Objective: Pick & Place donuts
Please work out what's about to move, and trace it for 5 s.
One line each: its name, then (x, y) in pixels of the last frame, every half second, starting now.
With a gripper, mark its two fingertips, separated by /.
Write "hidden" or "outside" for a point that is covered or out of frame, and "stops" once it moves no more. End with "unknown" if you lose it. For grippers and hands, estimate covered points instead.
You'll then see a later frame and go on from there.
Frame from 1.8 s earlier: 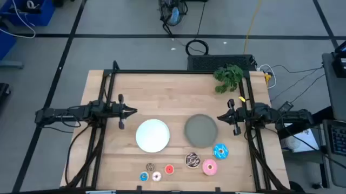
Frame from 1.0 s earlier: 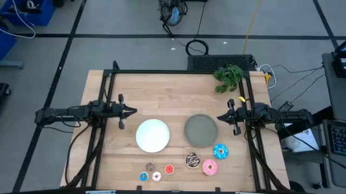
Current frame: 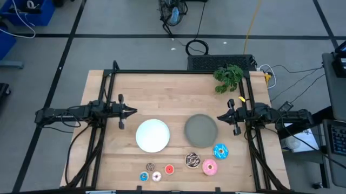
robot's left gripper: (138, 110)/(138, 111) (138, 110)/(138, 111) (138, 110)/(138, 111) (138, 110)/(138, 111) (138, 110)/(138, 111) (138, 110)/(138, 111) (138, 110)/(138, 111) (138, 110)/(138, 111) (137, 109)/(137, 110) (151, 127)/(151, 129) (168, 159)/(168, 161)

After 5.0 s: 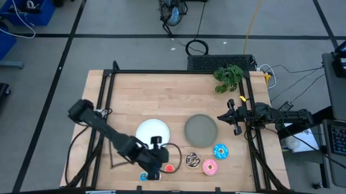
robot's left gripper: (168, 159)/(168, 161) (172, 167)/(171, 173) (160, 165)/(160, 174) (144, 180)/(145, 190) (145, 178)/(147, 187) (143, 178)/(144, 187) (144, 177)/(145, 182) (144, 179)/(144, 180) (151, 168)/(151, 168) (160, 134)/(160, 134) (157, 133)/(157, 134)

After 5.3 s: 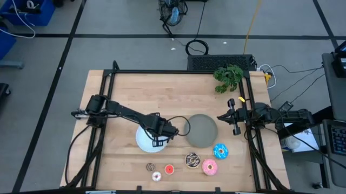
robot's left gripper: (157, 130)/(157, 131) (158, 132)/(158, 135) (159, 126)/(160, 137) (158, 128)/(158, 136) (158, 134)/(158, 134) (157, 130)/(158, 136) (158, 129)/(158, 139) (157, 134)/(157, 143) (157, 135)/(157, 143) (161, 136)/(161, 144) (165, 135)/(165, 143)
robot's right gripper: (216, 119)/(216, 119) (216, 119)/(216, 119) (216, 119)/(216, 119) (216, 119)/(216, 119) (216, 119)/(216, 119) (216, 119)/(216, 119) (212, 117)/(212, 117) (197, 121)/(197, 121) (174, 127)/(174, 127) (166, 131)/(166, 131) (166, 132)/(166, 132)

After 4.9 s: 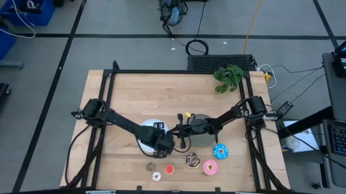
robot's left gripper: (164, 136)/(164, 144) (166, 133)/(166, 141) (166, 134)/(166, 142) (165, 134)/(165, 142) (150, 142)/(151, 150) (147, 167)/(147, 167) (150, 168)/(150, 168) (150, 167)/(150, 168) (154, 167)/(154, 170) (152, 169)/(152, 178) (152, 170)/(151, 178)
robot's right gripper: (166, 131)/(166, 131) (167, 133)/(167, 133) (164, 135)/(164, 135) (166, 133)/(166, 133) (201, 136)/(201, 136) (213, 121)/(213, 121) (214, 121)/(214, 121) (218, 124)/(218, 124) stops

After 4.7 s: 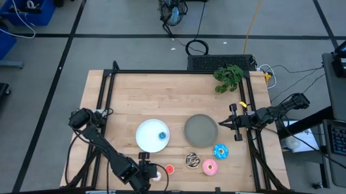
robot's left gripper: (153, 170)/(152, 177) (152, 170)/(151, 178) (152, 169)/(151, 175) (151, 170)/(151, 174) (146, 166)/(146, 167) (145, 136)/(145, 136) (149, 131)/(149, 131) (149, 130)/(150, 137) (159, 130)/(160, 139) (166, 146)/(166, 147) (165, 162)/(165, 162)

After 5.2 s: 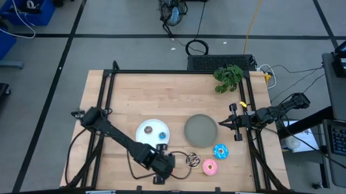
robot's left gripper: (168, 165)/(168, 166) (177, 165)/(176, 170) (172, 162)/(170, 170) (171, 162)/(170, 170) (168, 167)/(167, 169) (161, 154)/(161, 154) (151, 141)/(151, 141) (143, 138)/(143, 139) (147, 140)/(147, 141) (145, 138)/(146, 142) (150, 136)/(151, 146)

